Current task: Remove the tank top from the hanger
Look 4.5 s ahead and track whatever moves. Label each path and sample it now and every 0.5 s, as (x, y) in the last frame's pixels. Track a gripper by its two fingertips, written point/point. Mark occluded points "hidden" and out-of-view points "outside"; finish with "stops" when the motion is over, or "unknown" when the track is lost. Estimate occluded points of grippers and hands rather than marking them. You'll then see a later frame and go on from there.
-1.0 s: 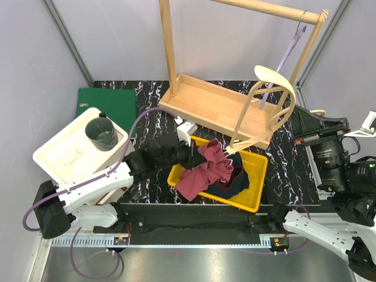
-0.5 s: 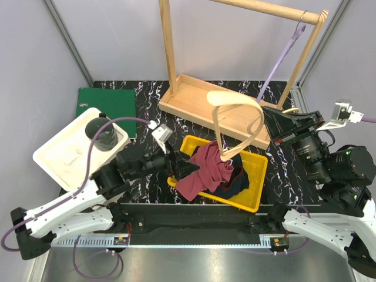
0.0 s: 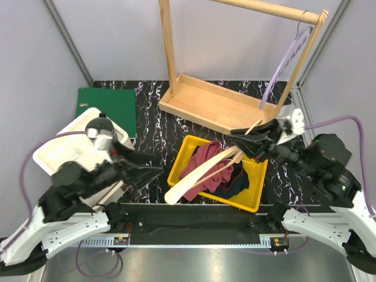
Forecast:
cream clothes hanger: (209, 167) (197, 165) (201, 157) (200, 149) (189, 101) (238, 46) (263, 40) (264, 45) (255, 49) (256, 53)
robot's left gripper: (156, 156)/(164, 168) (153, 154)/(157, 174) (170, 162)/(177, 174) (169, 159)/(172, 162) (161, 134)/(165, 136) (209, 81)/(213, 84) (241, 66)/(246, 68) (238, 77)/(245, 80) (207, 98)/(225, 109) (185, 161)/(195, 170)
robot's right gripper: (227, 134)/(229, 131) (201, 135)/(202, 132) (203, 132)/(205, 129) (204, 136)/(219, 120) (265, 133)/(284, 123) (302, 145)/(314, 138) (303, 148)/(313, 142) (291, 148)/(303, 143) (257, 146)/(273, 143) (229, 159)/(244, 160)

